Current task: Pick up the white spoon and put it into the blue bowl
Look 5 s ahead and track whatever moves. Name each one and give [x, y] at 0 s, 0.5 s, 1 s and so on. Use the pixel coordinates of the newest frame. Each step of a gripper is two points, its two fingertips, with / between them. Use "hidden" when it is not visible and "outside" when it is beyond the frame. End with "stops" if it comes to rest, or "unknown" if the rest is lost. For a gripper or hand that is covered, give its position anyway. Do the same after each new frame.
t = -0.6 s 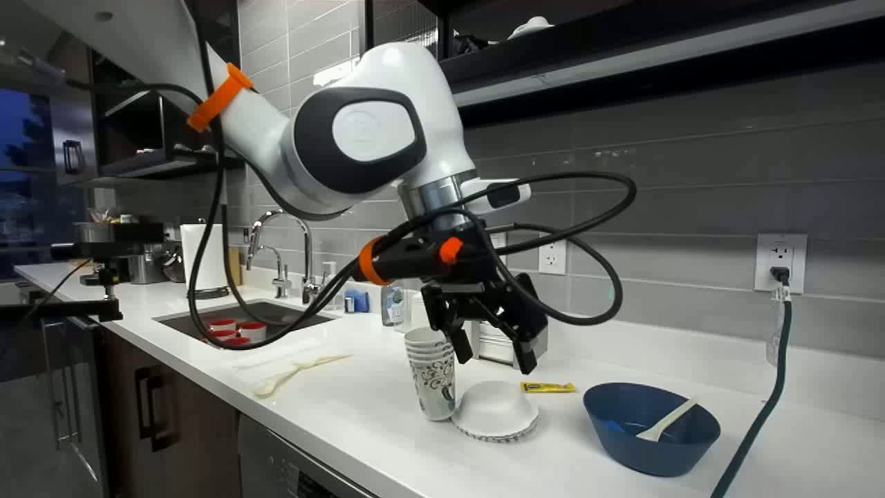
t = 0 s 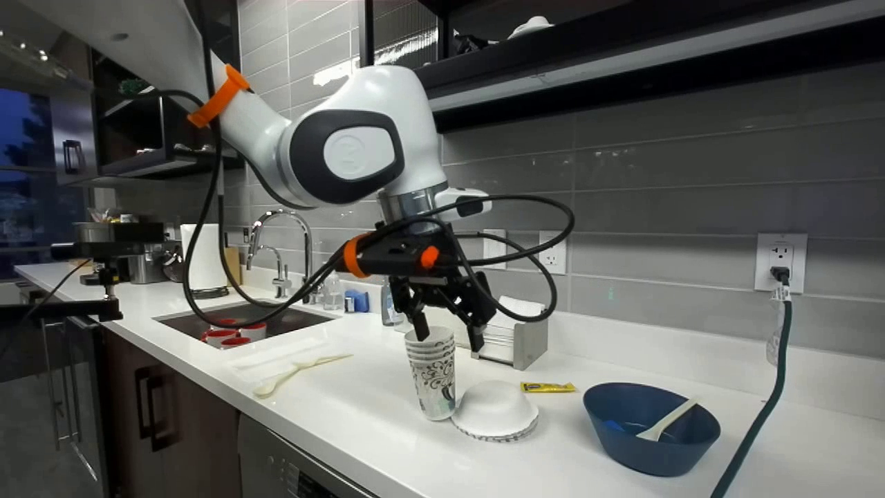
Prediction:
white plastic spoon: [282, 379] [282, 379] [282, 379] [282, 379] [282, 379] [282, 379] [282, 379] [285, 378] [291, 375] [313, 361] [370, 324]
cream plastic fork: [324, 361] [324, 361] [324, 361] [324, 361] [324, 361] [324, 361] [324, 361] [325, 361] [328, 361] [335, 360] [348, 358]
gripper: [480, 349]/[429, 340] [400, 321]/[352, 312] [388, 323]/[339, 314] [319, 325]/[272, 321] [303, 367]/[259, 365] [302, 364]/[260, 363] [291, 368]/[261, 371] [283, 380]/[258, 381] [281, 377]/[274, 377] [315, 350]/[310, 350] [376, 300]/[372, 300]

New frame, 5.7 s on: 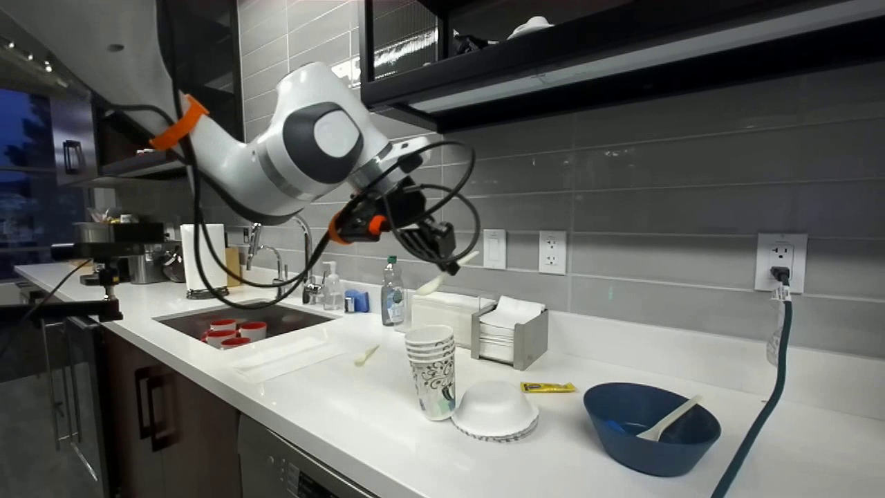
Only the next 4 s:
white plastic spoon: [445, 274] [531, 302] [567, 329] [599, 340] [657, 356] [664, 393] [673, 423] stops
gripper: [454, 272]/[449, 271] [591, 313]/[584, 311] [574, 318]/[567, 316] [610, 334]/[603, 331] [676, 356]/[667, 352] [674, 390]/[666, 386] [679, 407]/[656, 392] [638, 360]/[590, 335] [587, 303]/[536, 282]

